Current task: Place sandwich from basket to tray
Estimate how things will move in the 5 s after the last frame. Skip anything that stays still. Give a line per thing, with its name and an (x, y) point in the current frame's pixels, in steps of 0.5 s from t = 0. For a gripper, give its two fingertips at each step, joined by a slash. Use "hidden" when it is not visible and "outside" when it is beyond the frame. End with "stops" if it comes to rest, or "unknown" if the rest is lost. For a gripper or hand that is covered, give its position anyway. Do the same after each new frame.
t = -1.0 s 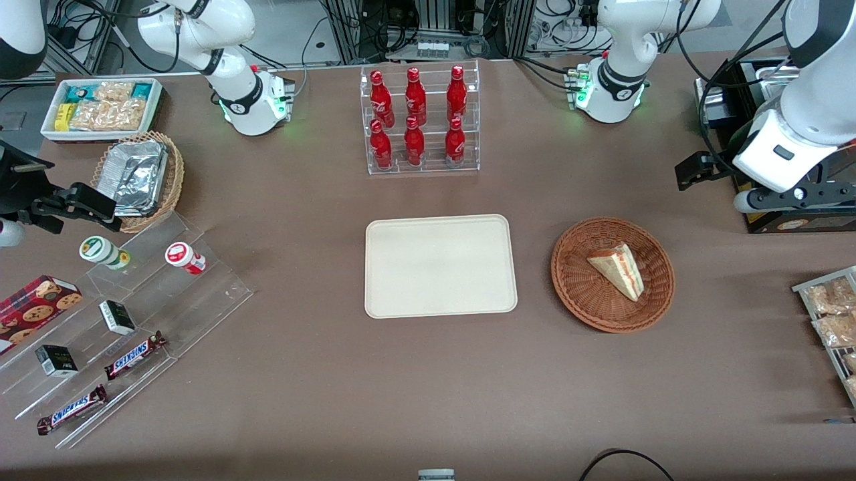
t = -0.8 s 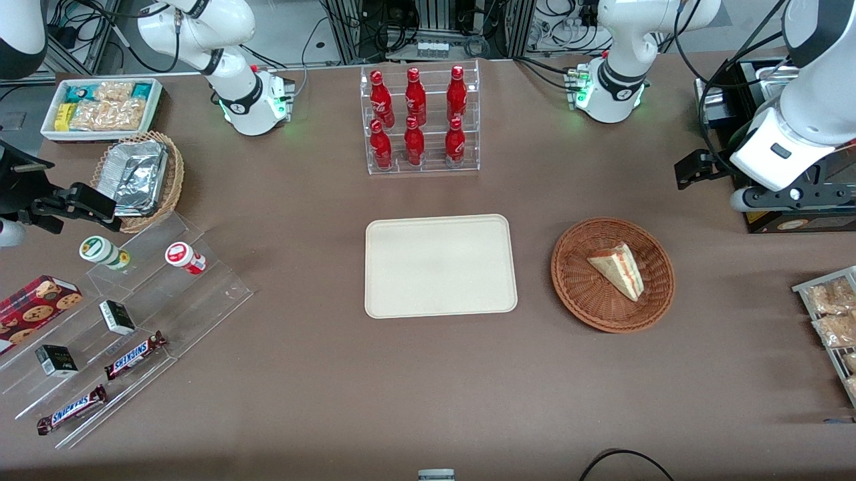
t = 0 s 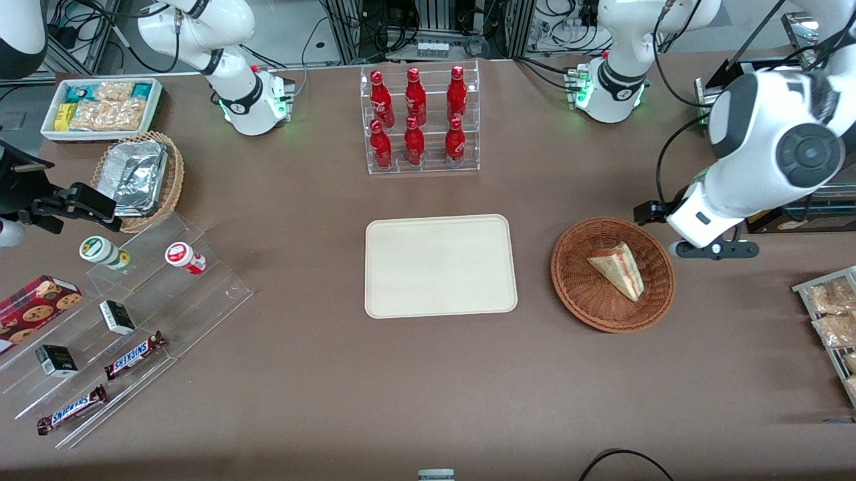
triangular sandwich: (618, 270) (618, 270) (618, 270) (618, 270) (618, 270) (618, 270) (617, 266) (580, 268) (524, 272) (485, 268) (448, 262)
gripper: (641, 222)/(687, 221) (622, 240)/(663, 240) (620, 256)/(652, 240) (618, 269)/(639, 242) (610, 269)/(629, 241) (608, 267)/(622, 247) (616, 256)/(620, 251) (585, 242)/(591, 240) (523, 252)/(529, 250) (468, 251)/(473, 250) (437, 246)/(442, 245)

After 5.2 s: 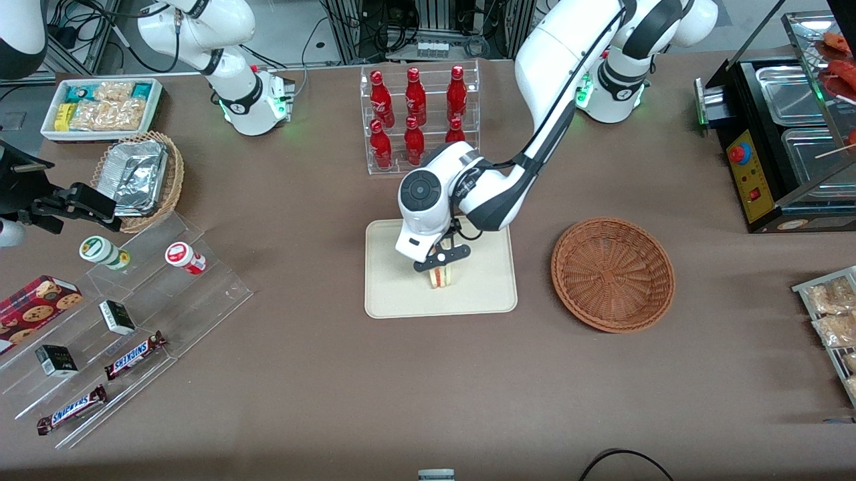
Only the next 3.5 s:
gripper: (433, 244)/(438, 242) (430, 248)/(437, 246) (422, 253)/(448, 244) (436, 245)/(473, 231) (497, 262)/(537, 246) (558, 257)/(602, 246) (612, 234)/(659, 227) (661, 189)/(712, 186)

